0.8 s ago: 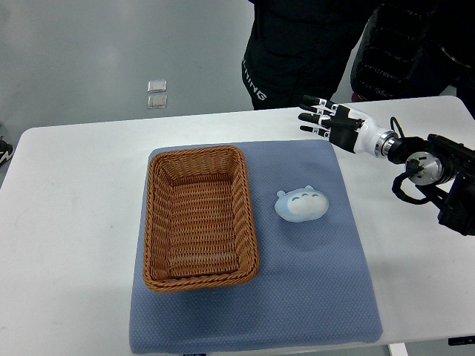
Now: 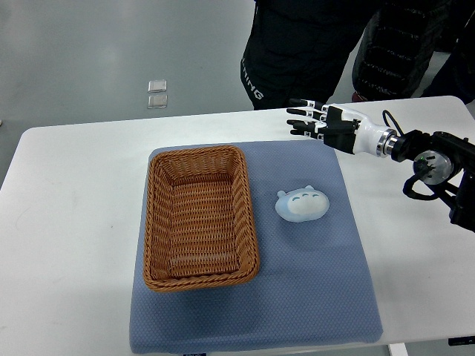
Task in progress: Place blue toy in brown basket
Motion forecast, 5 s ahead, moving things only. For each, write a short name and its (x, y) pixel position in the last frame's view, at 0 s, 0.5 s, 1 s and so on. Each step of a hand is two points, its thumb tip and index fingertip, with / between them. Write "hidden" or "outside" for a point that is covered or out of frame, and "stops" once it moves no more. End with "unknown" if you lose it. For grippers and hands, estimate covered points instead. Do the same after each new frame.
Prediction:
blue plush toy: (301, 205) (301, 205) (301, 205) (301, 205) (301, 205) (301, 205) (301, 202) (281, 166) (235, 179) (190, 191) (188, 212)
five-fingered robot hand: (291, 132)/(287, 122) (293, 166)/(278, 139) (303, 192)/(273, 152) (310, 217)/(272, 175) (304, 225)/(270, 182) (304, 223)/(276, 190) (299, 210)/(284, 191) (280, 173)/(264, 153) (234, 185)/(218, 167) (188, 198)/(171, 180) (192, 203)/(166, 167)

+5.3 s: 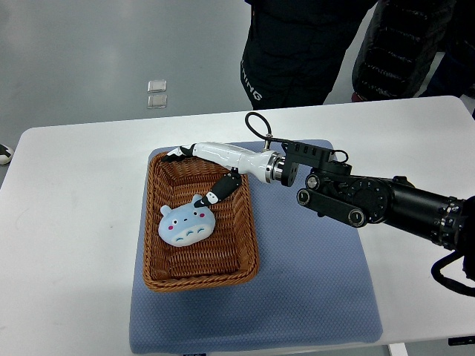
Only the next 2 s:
five-fingered robot hand: (194, 205)/(163, 159) (217, 142)/(202, 97) (272, 128)/(269, 116) (282, 131)/(282, 119) (291, 133)/(292, 122)

